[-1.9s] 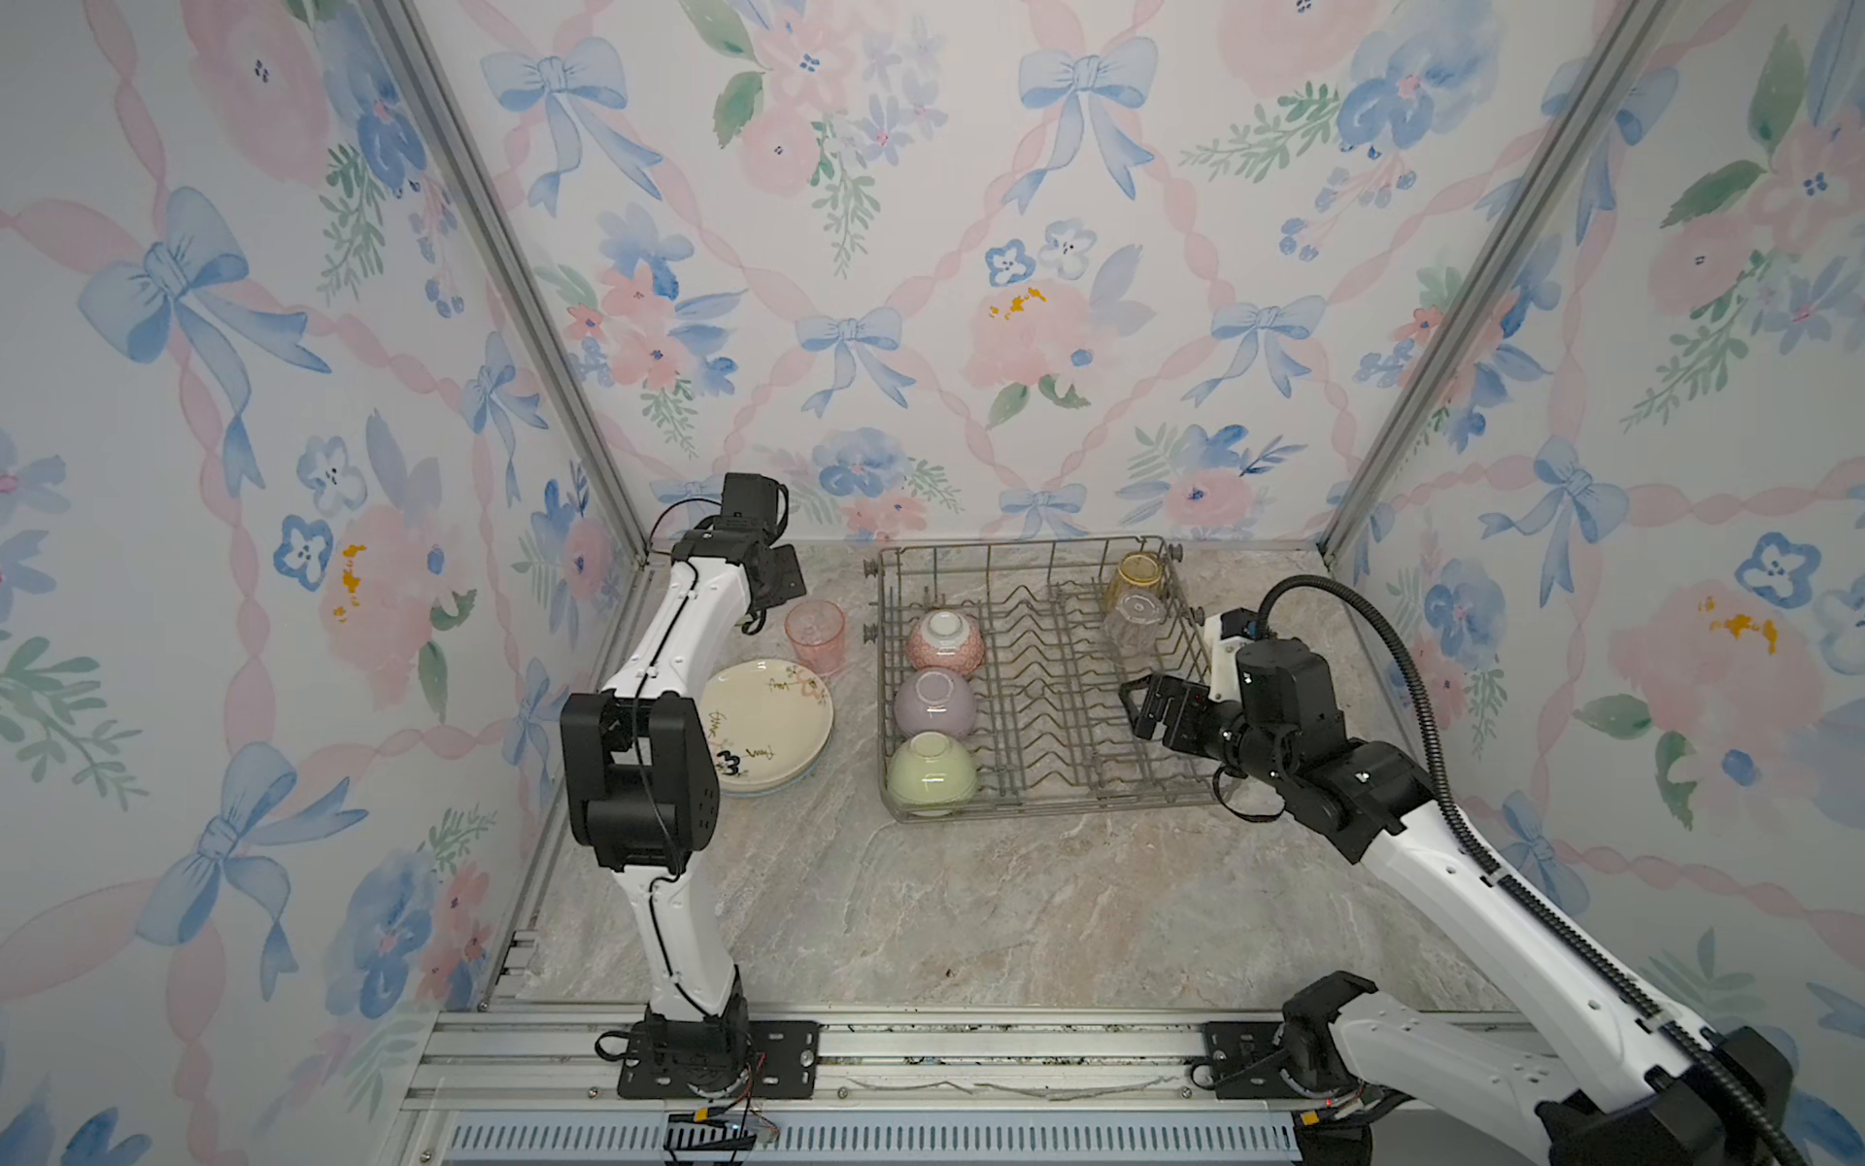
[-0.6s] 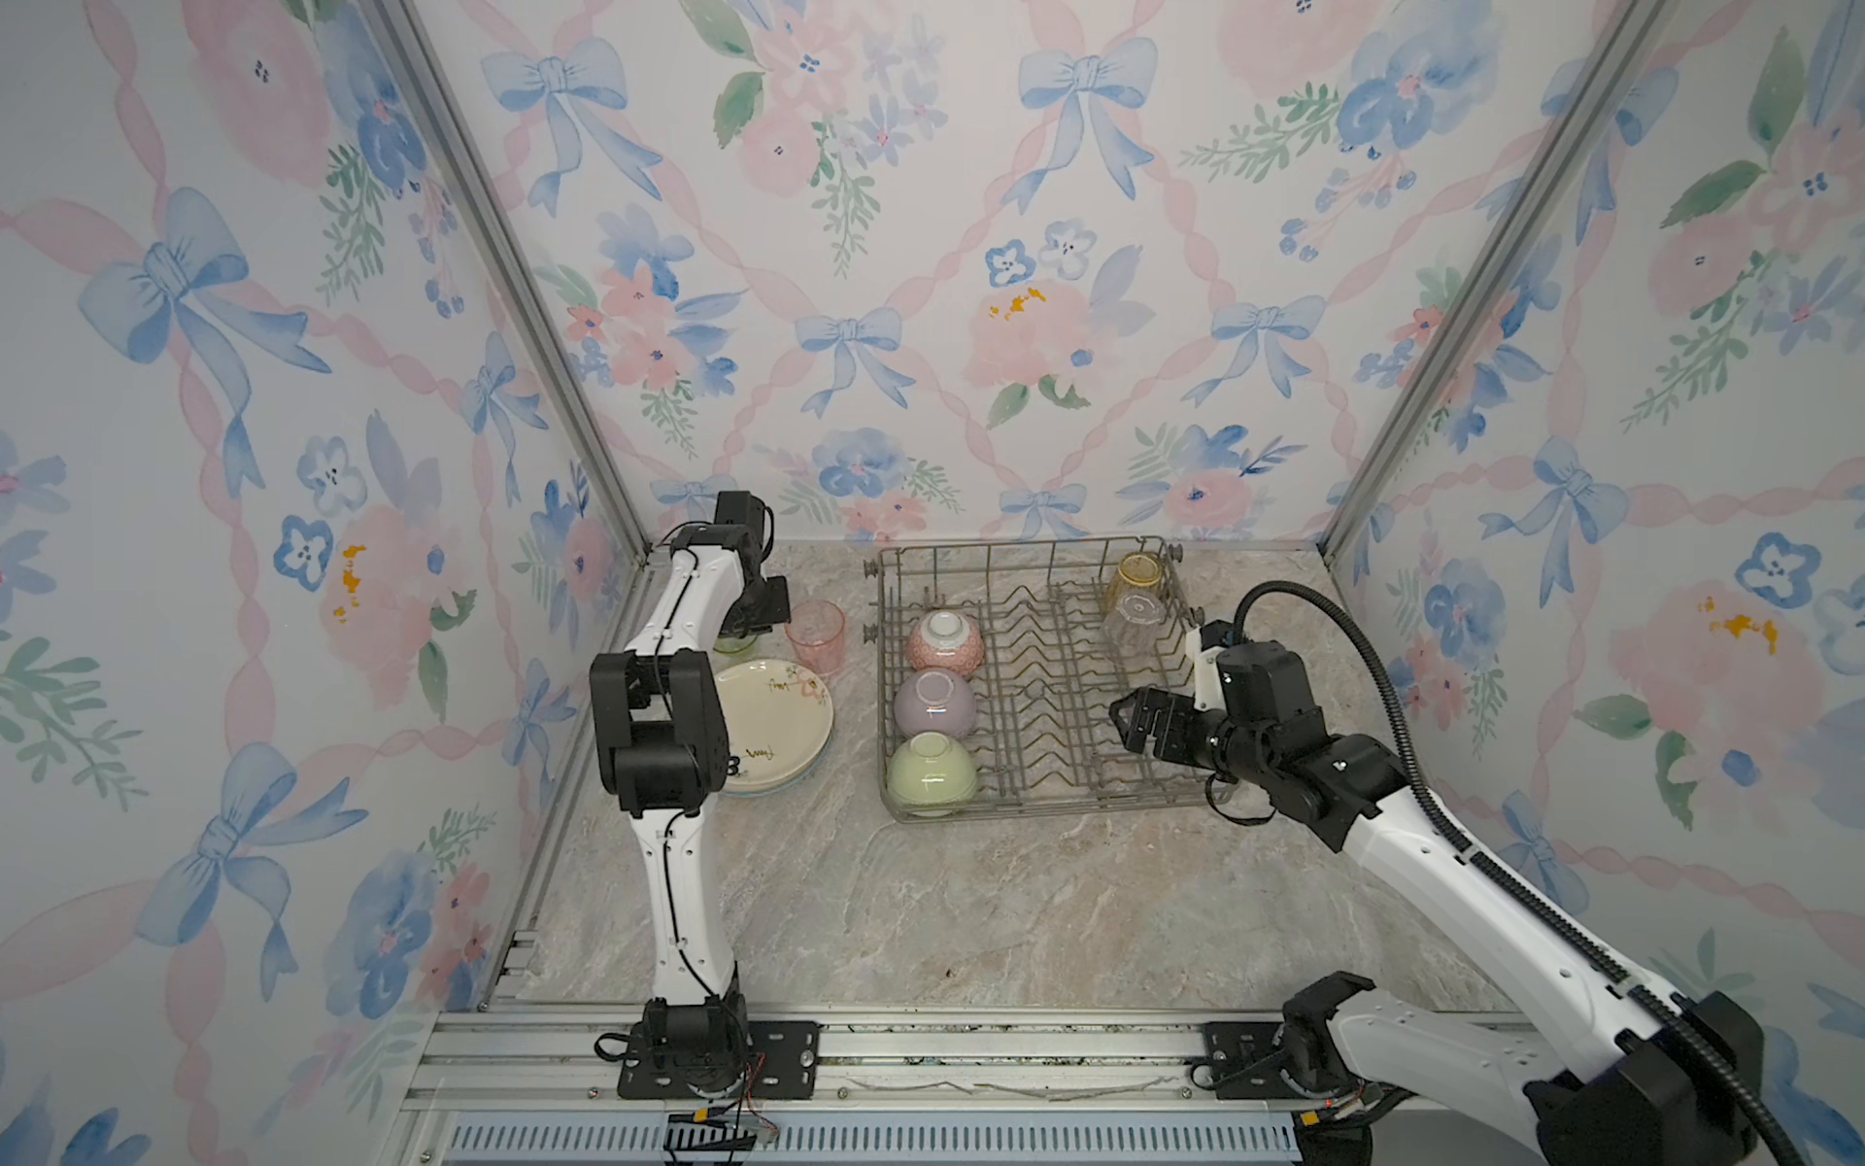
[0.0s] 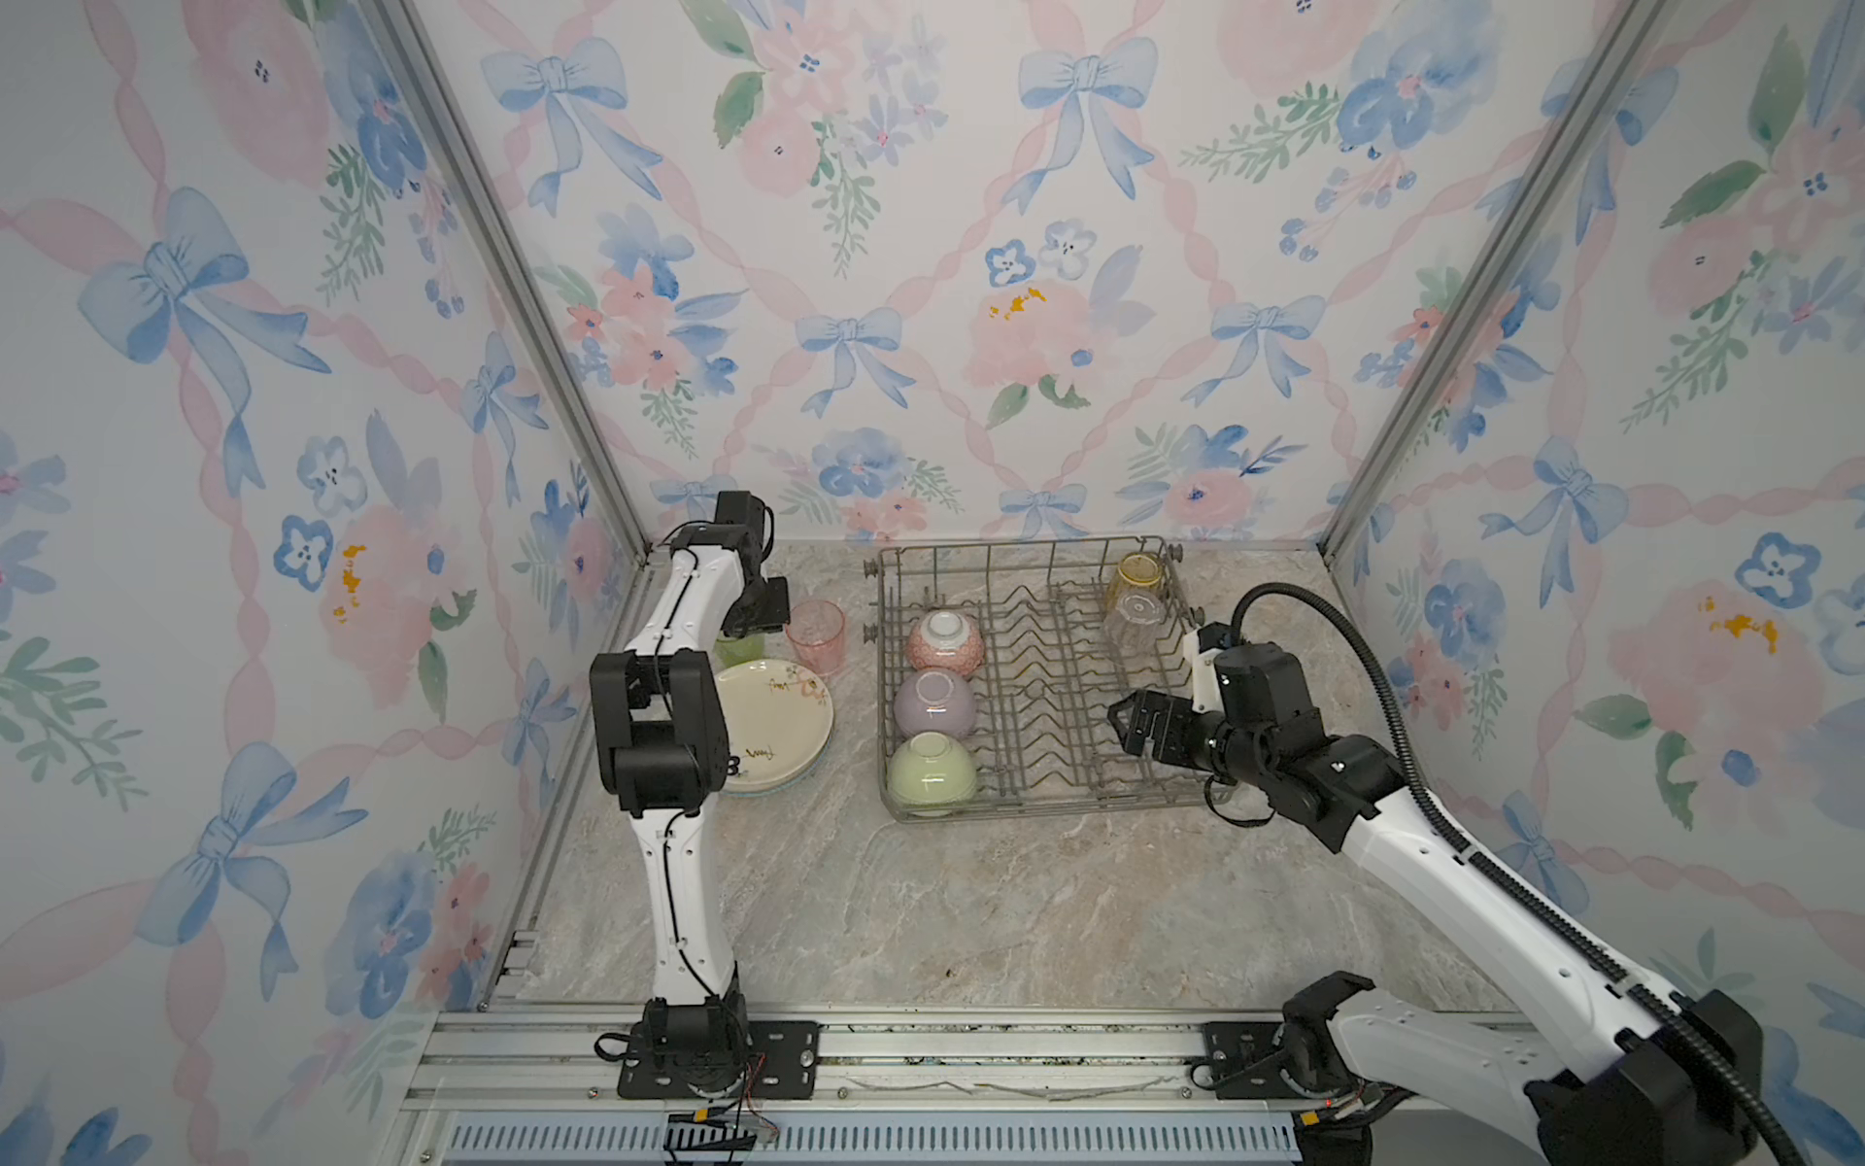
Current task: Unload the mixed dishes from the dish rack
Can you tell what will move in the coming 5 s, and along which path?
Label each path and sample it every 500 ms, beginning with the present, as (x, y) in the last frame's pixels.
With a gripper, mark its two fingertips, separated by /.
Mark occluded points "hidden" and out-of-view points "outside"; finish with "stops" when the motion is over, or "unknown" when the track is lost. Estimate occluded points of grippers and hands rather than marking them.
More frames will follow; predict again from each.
clear cup: (1137, 624) (1137, 624) (1137, 624) hidden hidden hidden hidden hidden (1110, 621) (1090, 618) (1049, 625)
robot's left gripper: (752, 630)/(775, 627) (733, 626)/(798, 618) (733, 589)/(805, 580) (787, 646)/(866, 643) (814, 673)/(891, 670) (809, 674)/(887, 671) (808, 683)/(885, 677) (816, 695)/(891, 689) (825, 701)/(898, 694) (851, 702)/(920, 696) (886, 690)/(949, 681)
robot's right gripper: (1110, 713)/(1174, 726) (1111, 716)/(1176, 729) (1101, 702)/(1168, 713) (1091, 639)/(1156, 649) (1102, 630)/(1171, 638) (1099, 633)/(1161, 641) (1103, 618)/(1155, 627) (1107, 615)/(1152, 625) (1104, 632)/(1150, 644) (1083, 625)/(1128, 641) (1063, 641)/(1107, 659)

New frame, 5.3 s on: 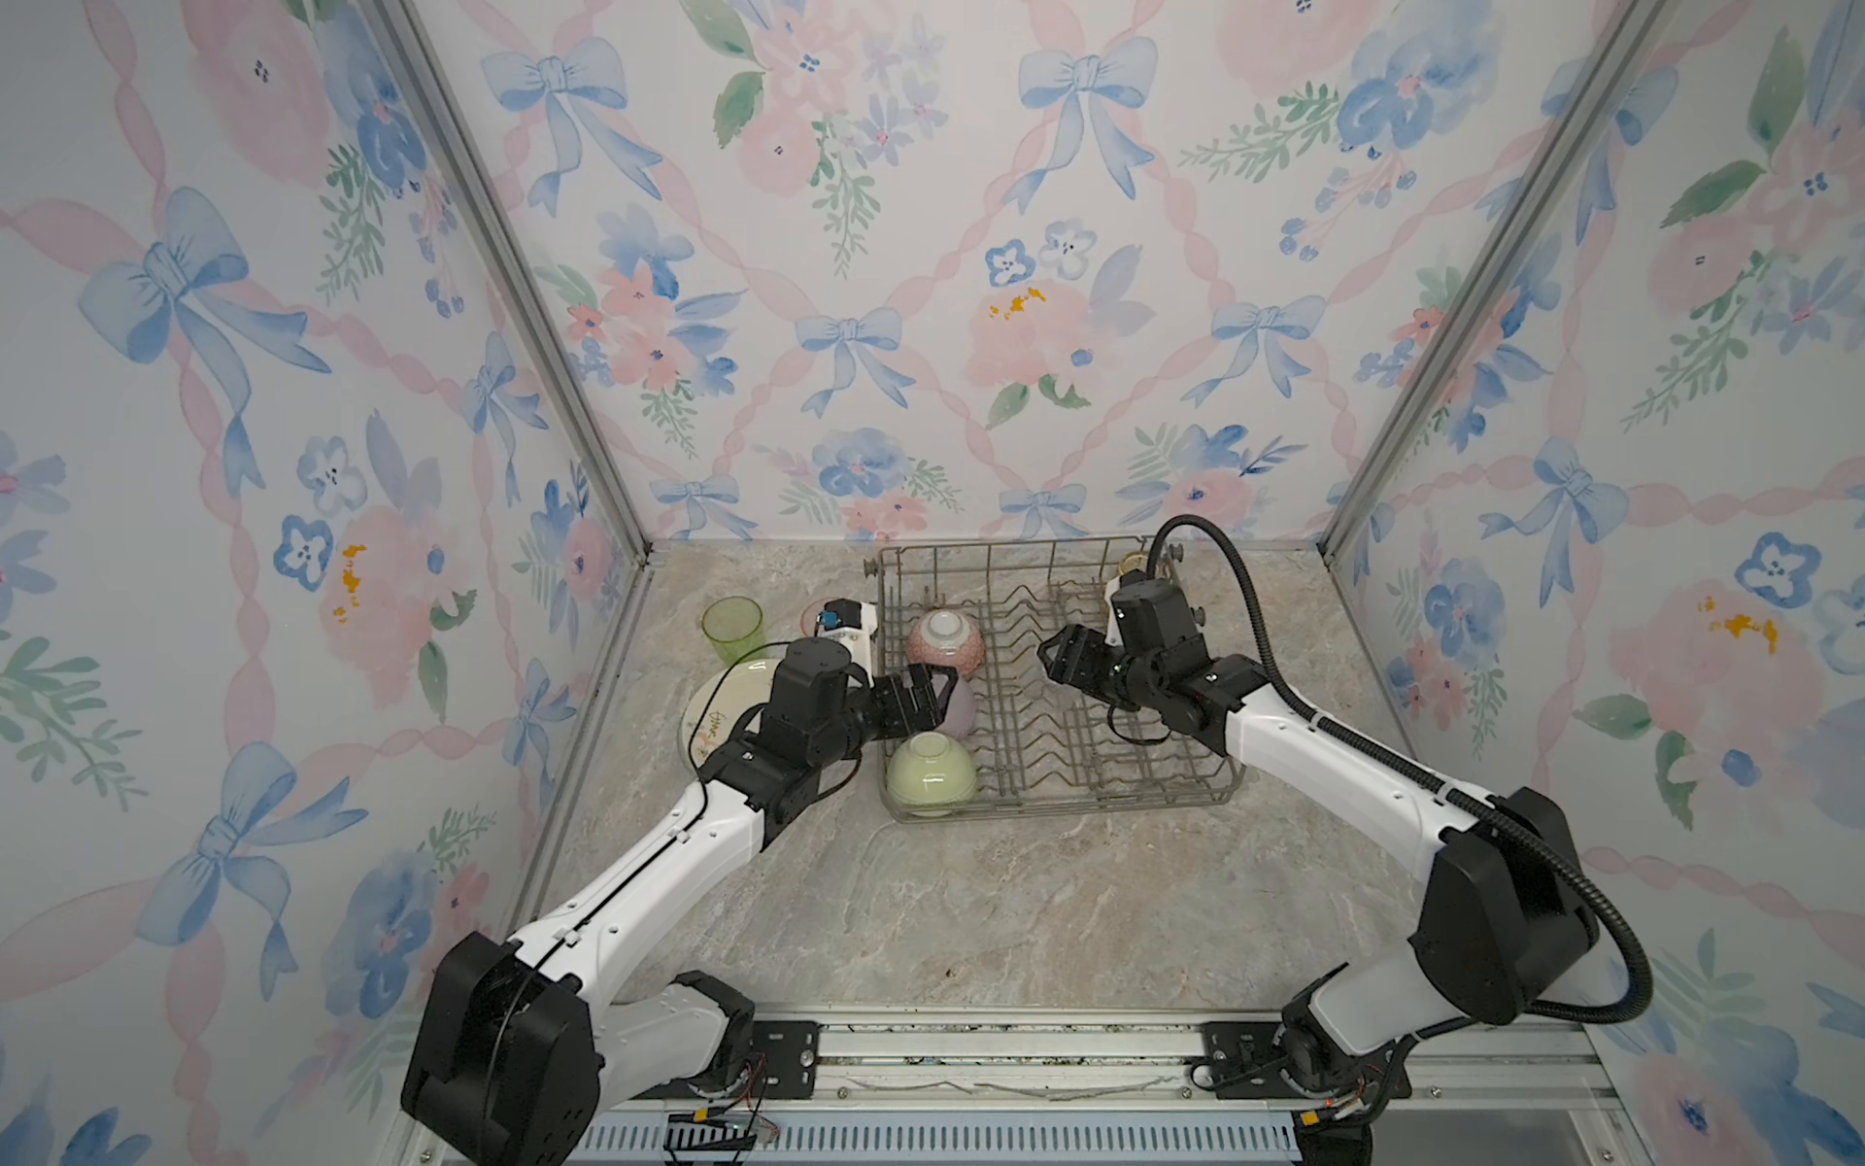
clear cup: (1023, 633) (995, 630) (974, 627) (963, 627) (957, 627) (954, 627) (951, 628) (945, 630) (927, 618) hidden hidden
robot's left gripper: (894, 685)/(954, 675) (928, 672)/(972, 664) (950, 666)/(986, 658) (974, 656)/(999, 650) (989, 646)/(997, 645) (991, 648)/(994, 648) (991, 650)/(993, 650) (982, 656)/(983, 656) (928, 627)/(931, 627) (806, 594)/(808, 594) (712, 597)/(715, 596)
robot's right gripper: (1041, 650)/(1083, 668) (1020, 643)/(1058, 665) (1006, 629)/(1039, 654) (996, 630)/(1027, 655) (987, 616)/(1012, 645) (982, 612)/(1004, 642) (976, 612)/(1002, 646) (971, 621)/(1006, 659) (1005, 635)/(1058, 661) (1072, 645)/(1131, 669) (1100, 655)/(1161, 675)

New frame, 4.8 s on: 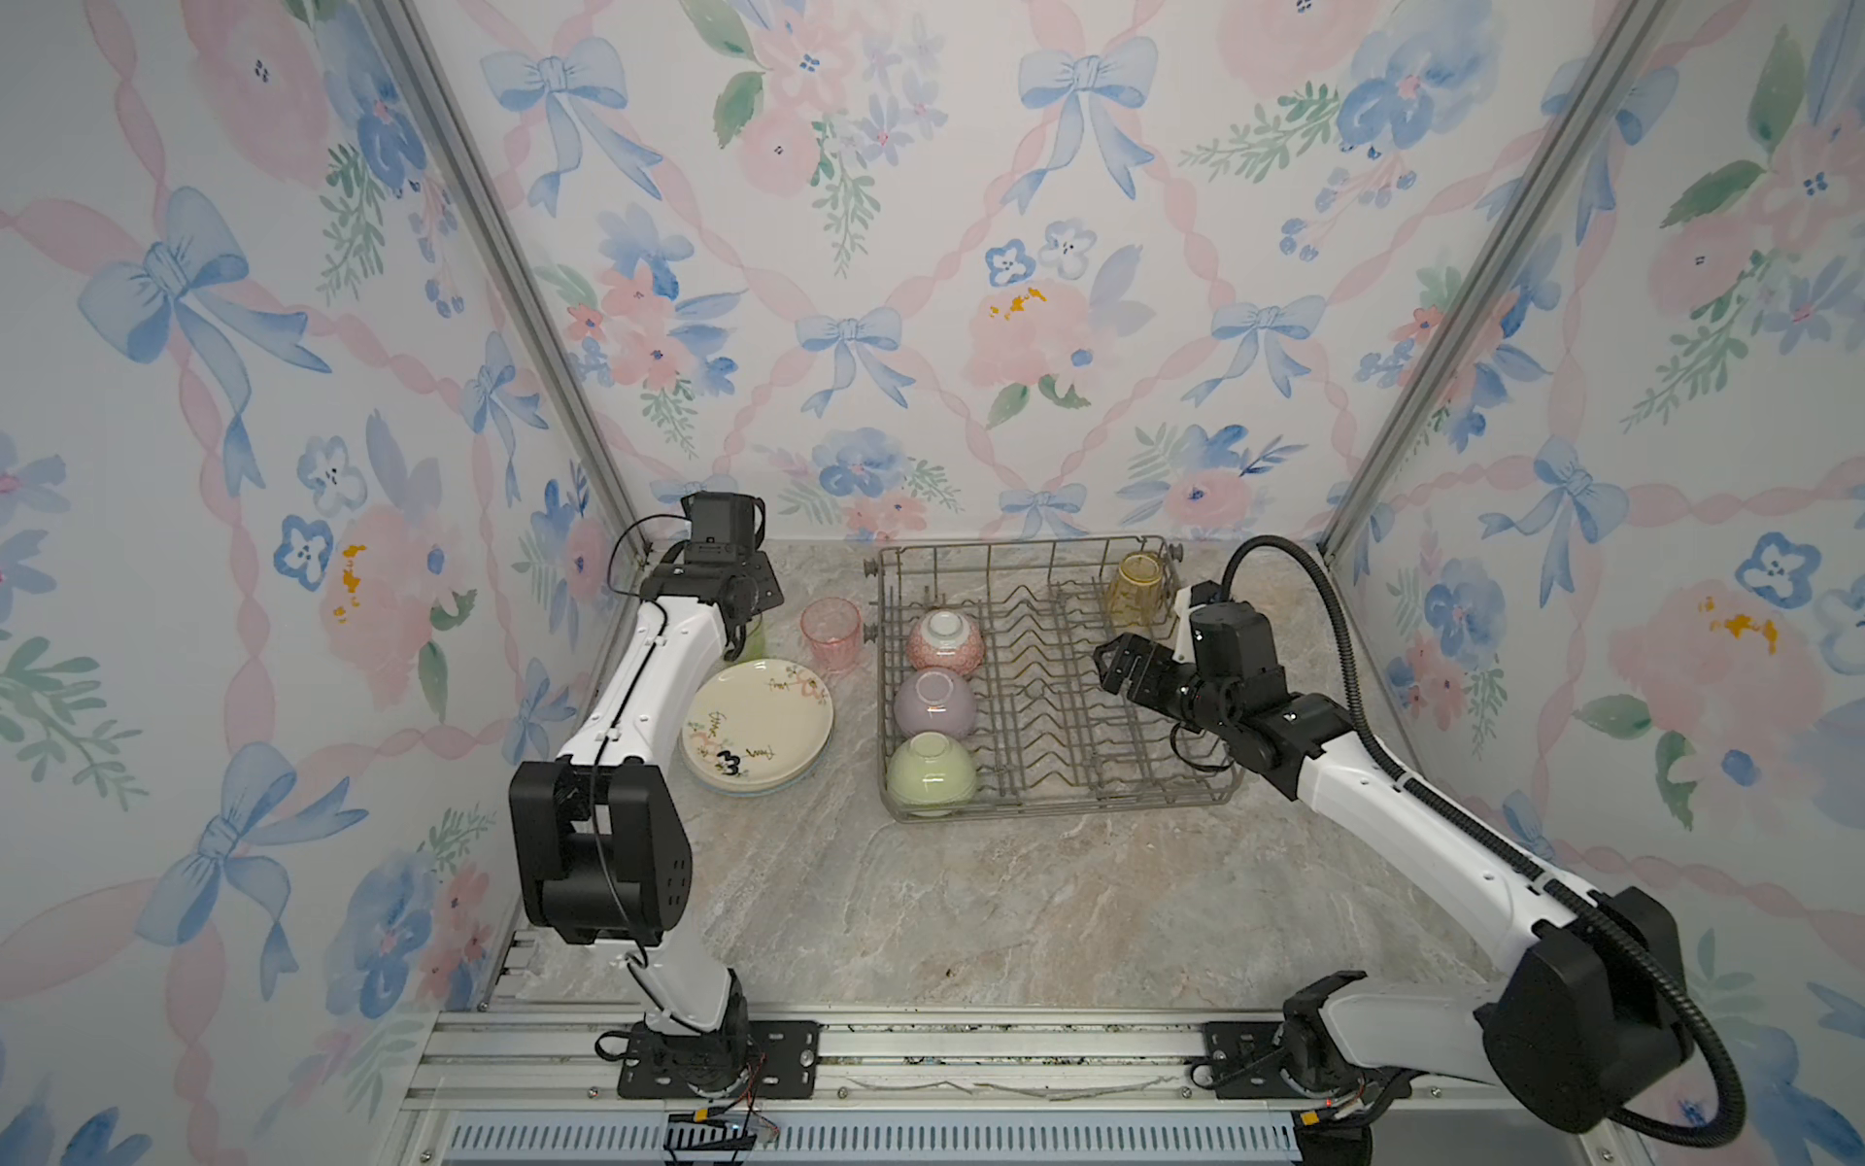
clear cup: hidden (603, 548) (644, 584) (653, 598) hidden hidden hidden hidden (667, 656) stops
robot's left gripper: (740, 592)/(742, 590) (687, 589)/(690, 588) (699, 609)/(701, 608) (715, 635)/(718, 635) (713, 643)/(715, 642) (706, 648)/(718, 644) (676, 661)/(737, 637) (672, 678)/(738, 652) (698, 703)/(767, 678) (702, 705)/(772, 676) (749, 672)/(823, 654)
robot's right gripper: (1096, 653)/(1156, 677) (1109, 656)/(1171, 676) (1110, 678)/(1173, 695) (1107, 683)/(1170, 698) (1107, 688)/(1170, 702) (1105, 693)/(1168, 706) (1106, 703)/(1169, 716) (1101, 707)/(1164, 718) (1097, 710)/(1159, 720) (1091, 707)/(1153, 717) (1105, 633)/(1166, 647)

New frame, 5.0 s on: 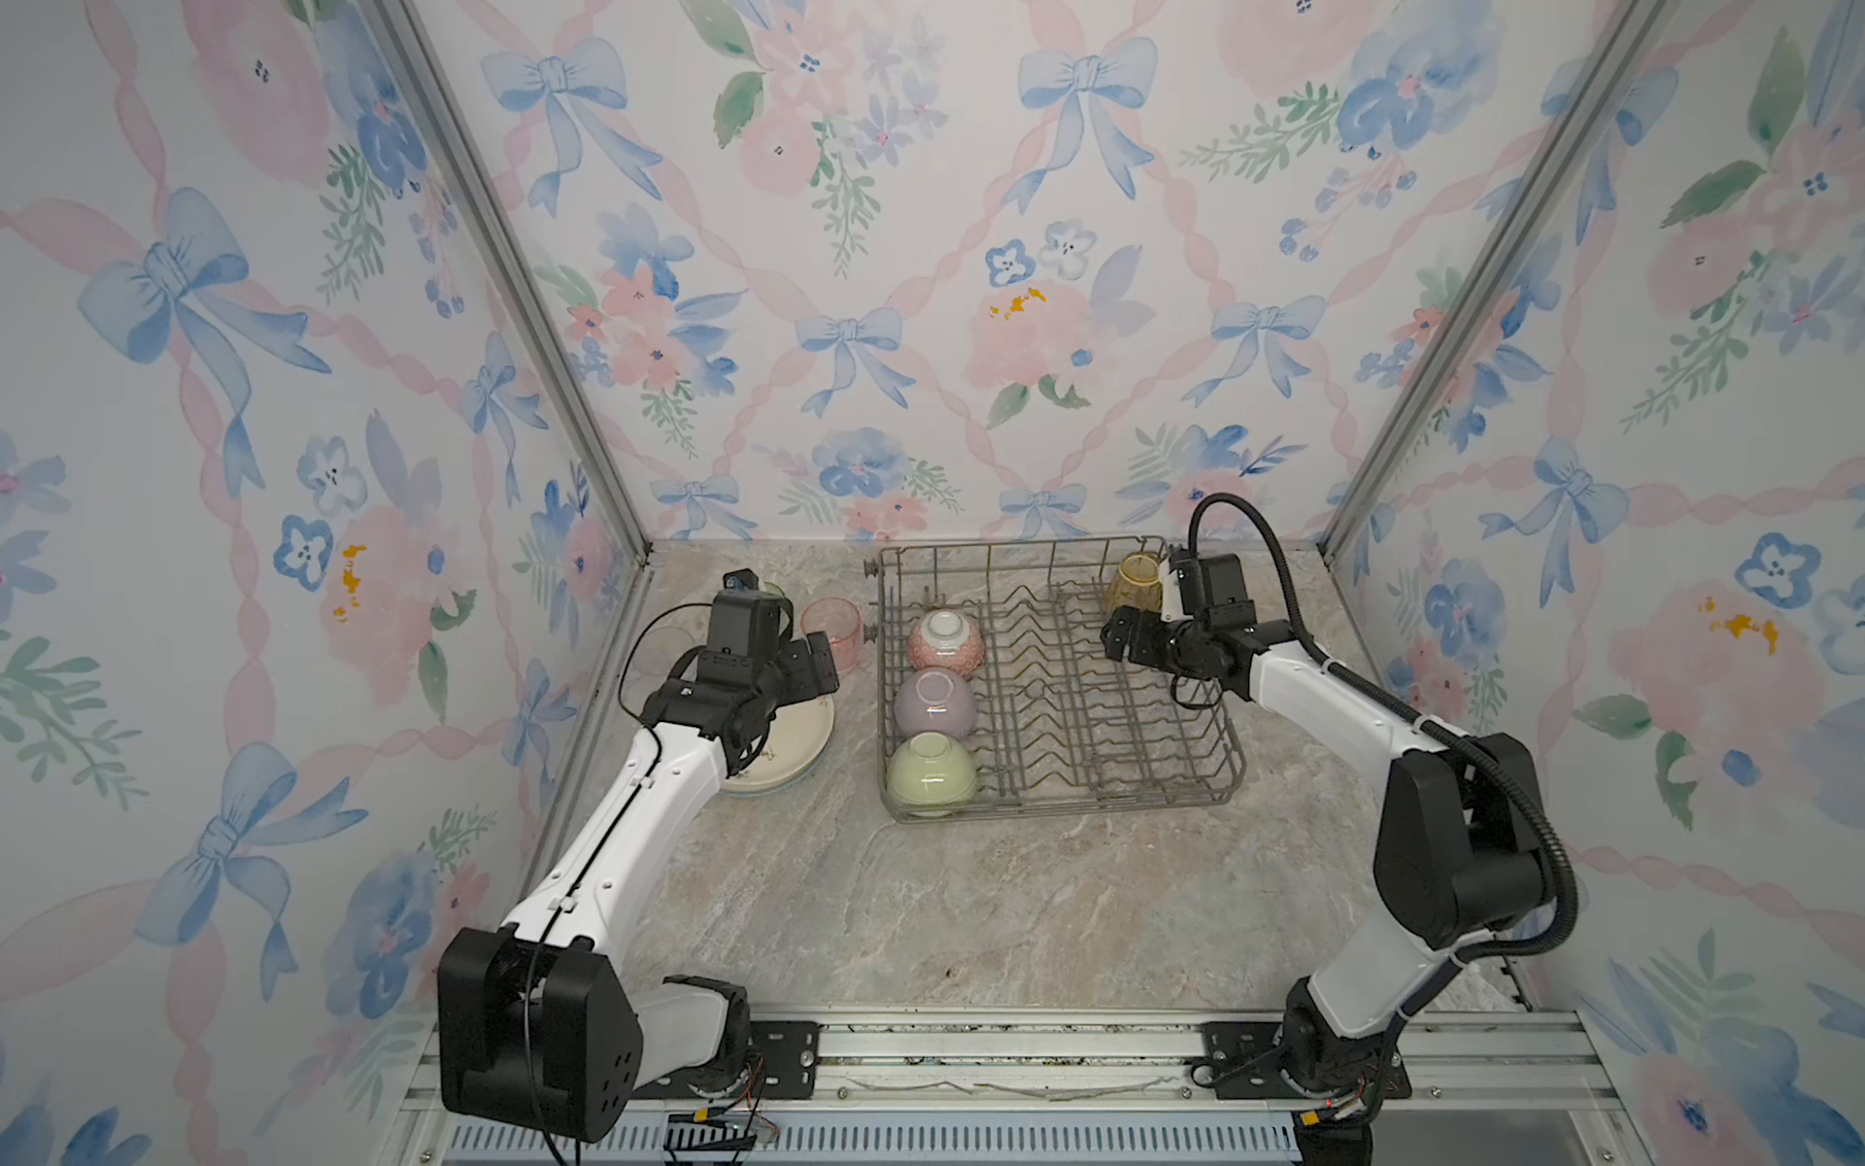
amber translucent cup: (1137, 586) (1127, 579) (1123, 575) hidden hidden (1096, 571) (1100, 567) (1101, 568) (1115, 580) (1137, 599) (1149, 613)
light green bowl: (930, 772) (939, 780) (944, 784) (944, 784) (950, 787) (958, 791) (962, 793) (962, 793) (955, 795) (945, 798) (939, 802)
robot's left gripper: (749, 672)/(823, 654) (803, 659)/(877, 657) (814, 661)/(887, 661) (815, 661)/(887, 662) (812, 663)/(885, 662) (811, 664)/(884, 663) (816, 682)/(884, 673) (872, 733)/(908, 727) (896, 729)/(900, 728) stops
robot's right gripper: (1105, 633)/(1166, 647) (1104, 611)/(1162, 624) (1092, 593)/(1151, 598) (1078, 580)/(1138, 584) (1077, 581)/(1124, 583) (1064, 597)/(1109, 596) (1088, 575)/(1141, 575) (1113, 584)/(1173, 587) (1125, 563)/(1186, 565) (1118, 574)/(1178, 575) (1127, 593)/(1188, 590)

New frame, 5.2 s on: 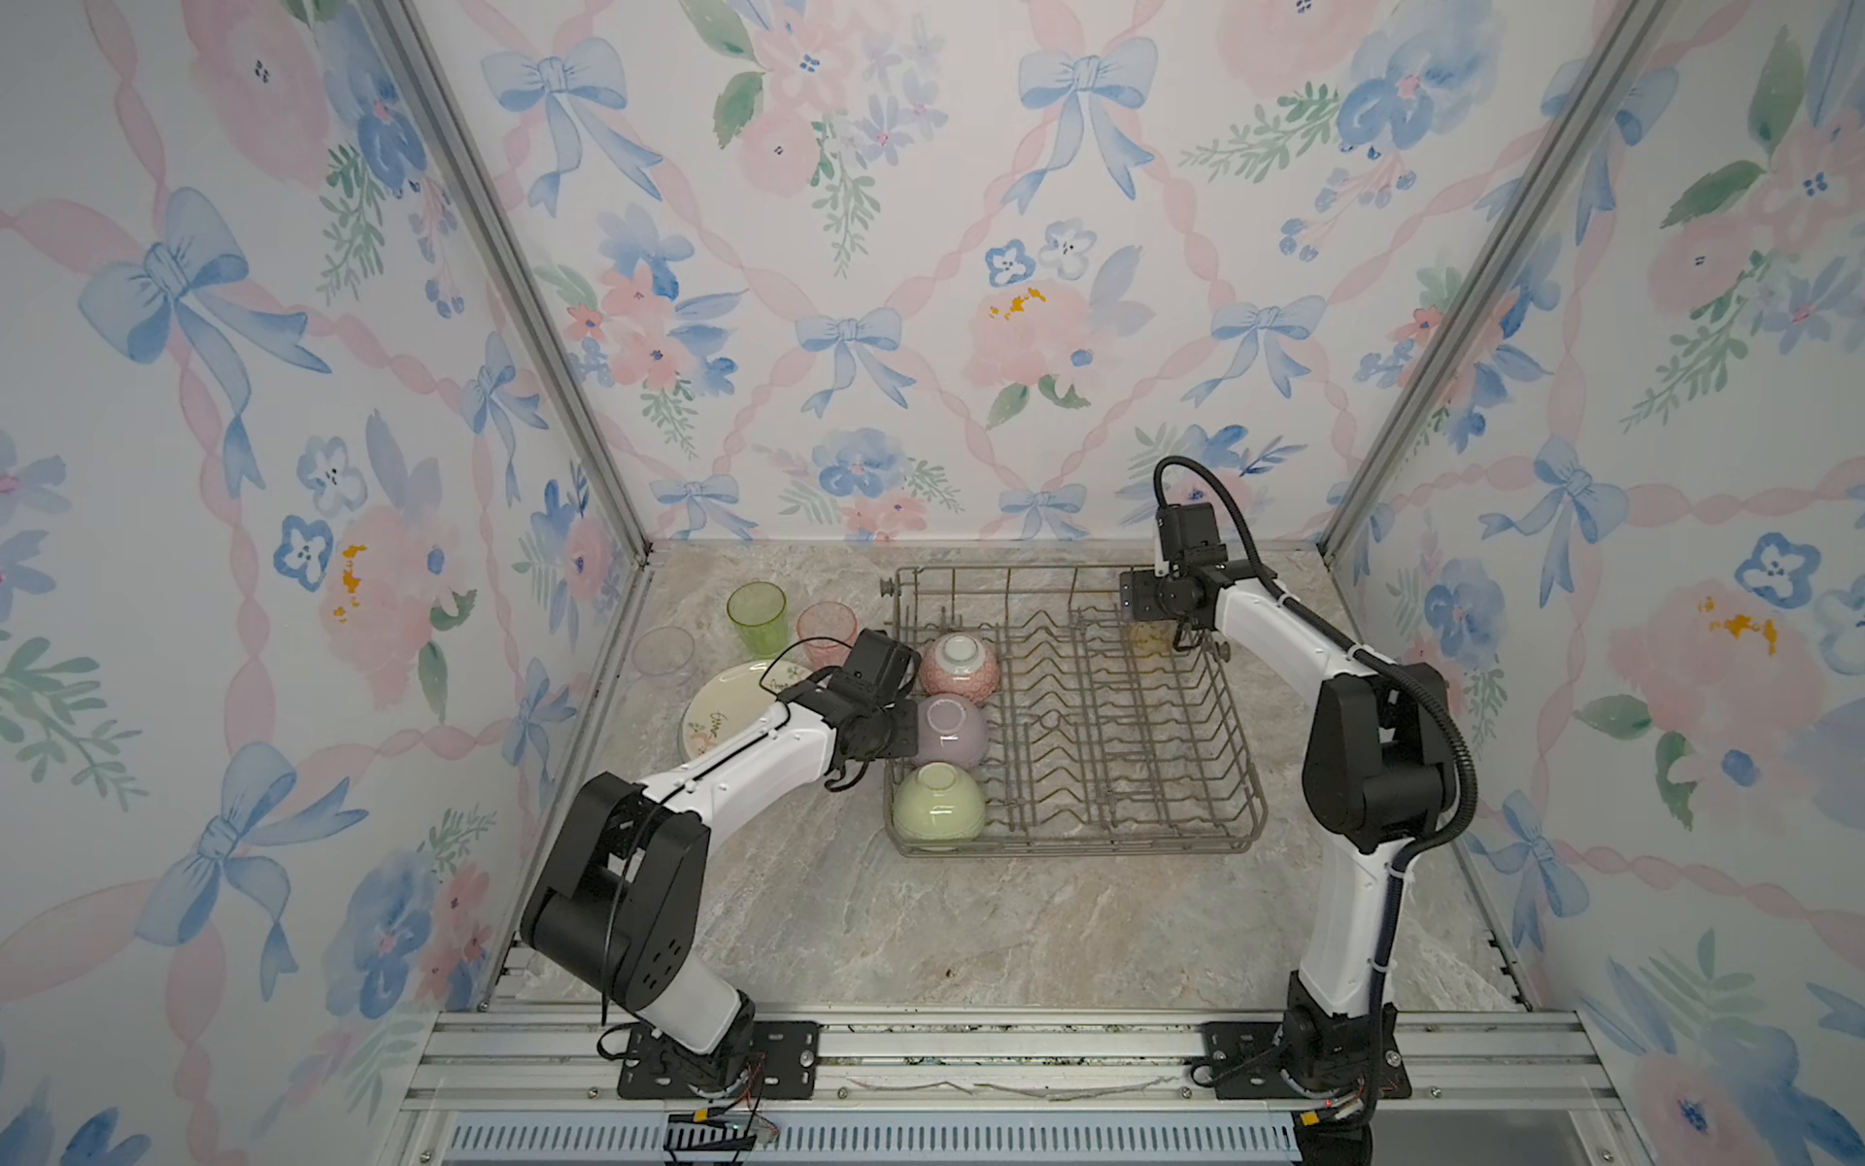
amber translucent cup: (1151, 618) (1151, 615) (1143, 599) (1137, 589) (1133, 603) (1129, 602) (1131, 603) (1134, 615) (1125, 623) (1102, 627) (1076, 622)
robot's left gripper: (890, 734)/(899, 734) (882, 740)/(901, 740) (854, 724)/(898, 724) (851, 722)/(898, 723) (850, 723)/(899, 724) (847, 723)/(902, 724) (847, 723)/(903, 724) (863, 726)/(920, 730) (882, 716)/(941, 722) (953, 694)/(1010, 701) (1005, 656)/(1056, 662)
robot's right gripper: (1131, 597)/(1193, 593) (1126, 611)/(1183, 605) (1124, 602)/(1167, 600) (1120, 595)/(1163, 595) (1108, 594)/(1166, 594) (1110, 582)/(1159, 583) (1114, 582)/(1156, 581) (1126, 598)/(1170, 600) (1126, 600)/(1168, 607) (1102, 598)/(1141, 612) (1081, 589)/(1114, 608)

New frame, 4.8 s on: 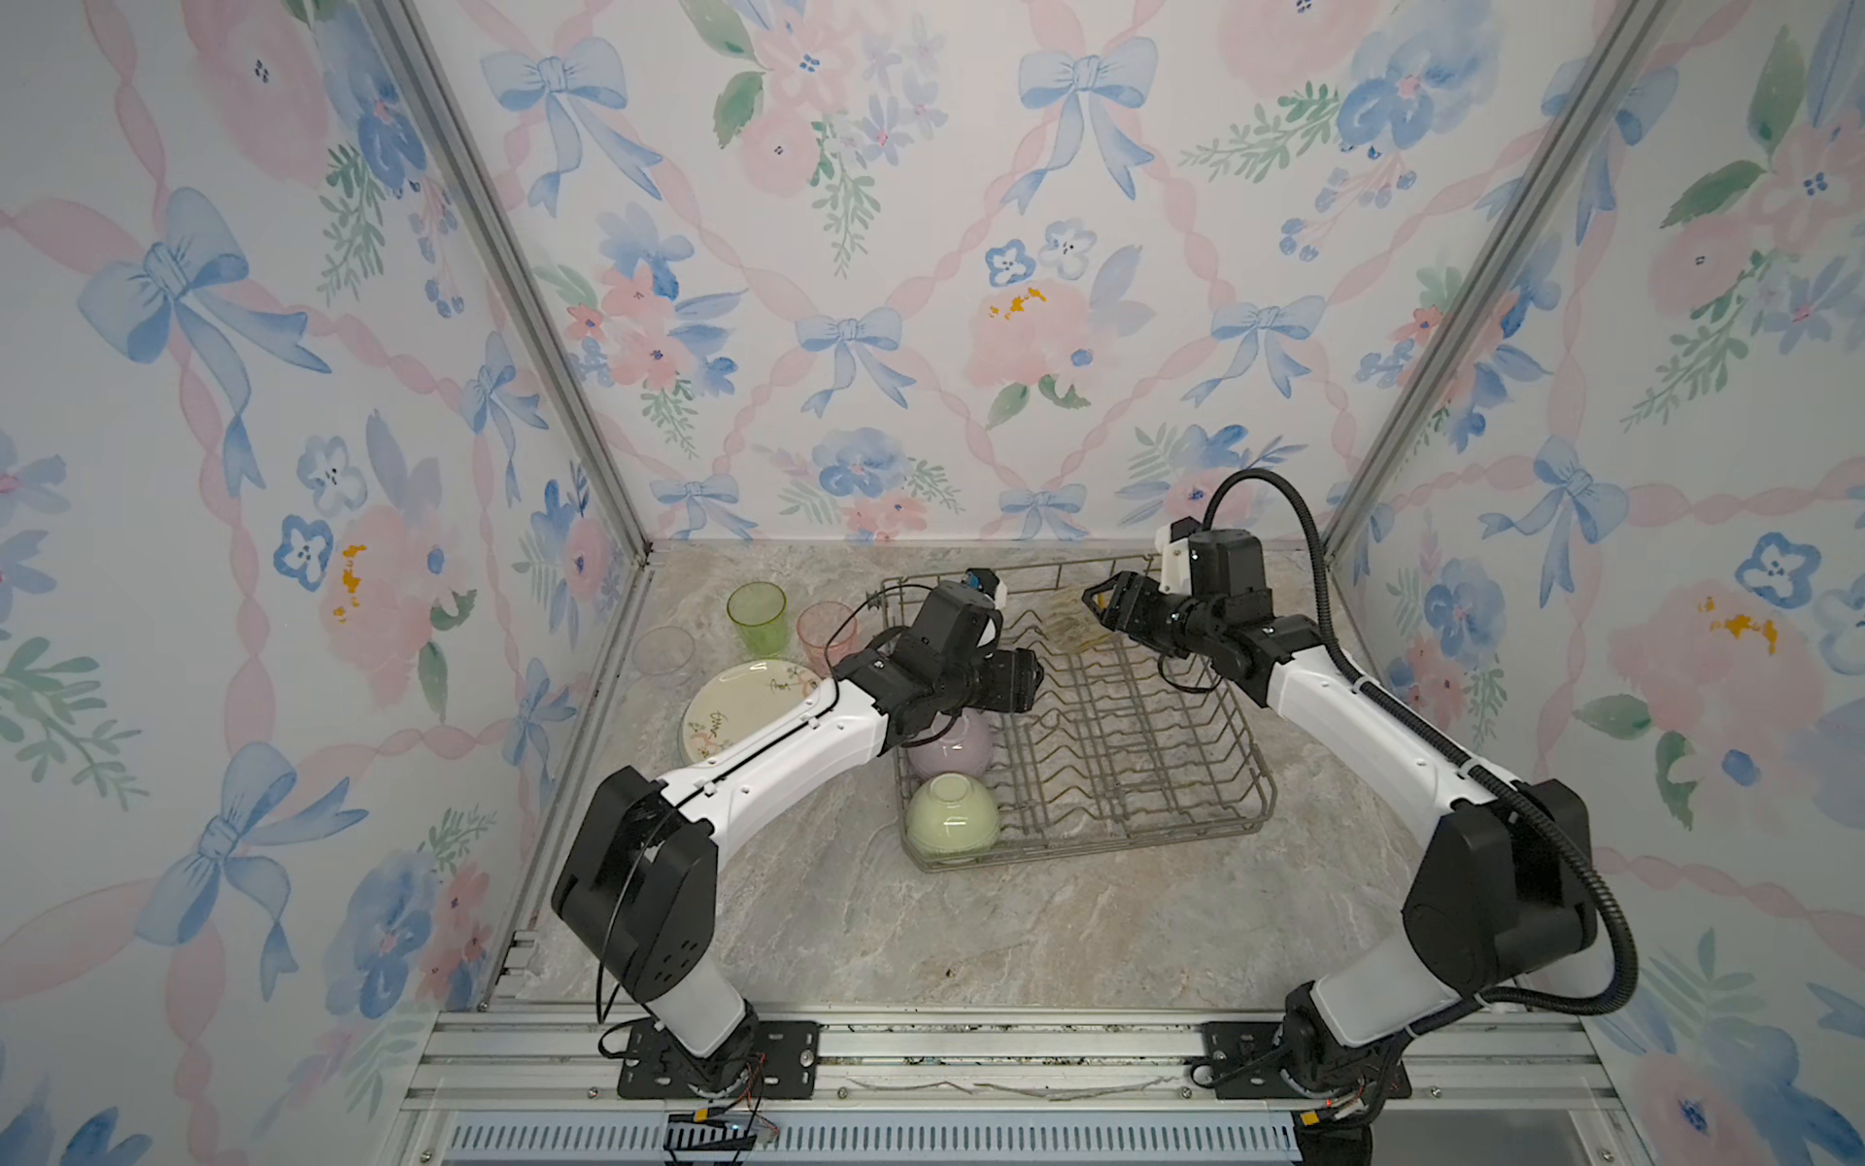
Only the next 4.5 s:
amber translucent cup: (1078, 627) (1071, 613) (1063, 601) (1048, 594) (1033, 587) (997, 622) (951, 661) (848, 650) hidden hidden
robot's left gripper: (988, 669)/(1041, 674) (1023, 631)/(1062, 636) (1035, 614)/(1068, 620) (1049, 616)/(1064, 619) (1054, 612)/(1056, 613) (1046, 653)/(1048, 653) (1003, 676)/(1005, 677) (886, 667)/(888, 668) (883, 702)/(885, 702) (873, 731)/(875, 731)
robot's right gripper: (1086, 596)/(1122, 613) (1078, 589)/(1106, 612) (1074, 576)/(1096, 602) (1073, 564)/(1090, 591) (1063, 586)/(1077, 611) (1089, 598)/(1117, 631) (1130, 632)/(1181, 657) (1151, 649)/(1208, 672) (1160, 661)/(1217, 683) (1156, 667)/(1212, 689)

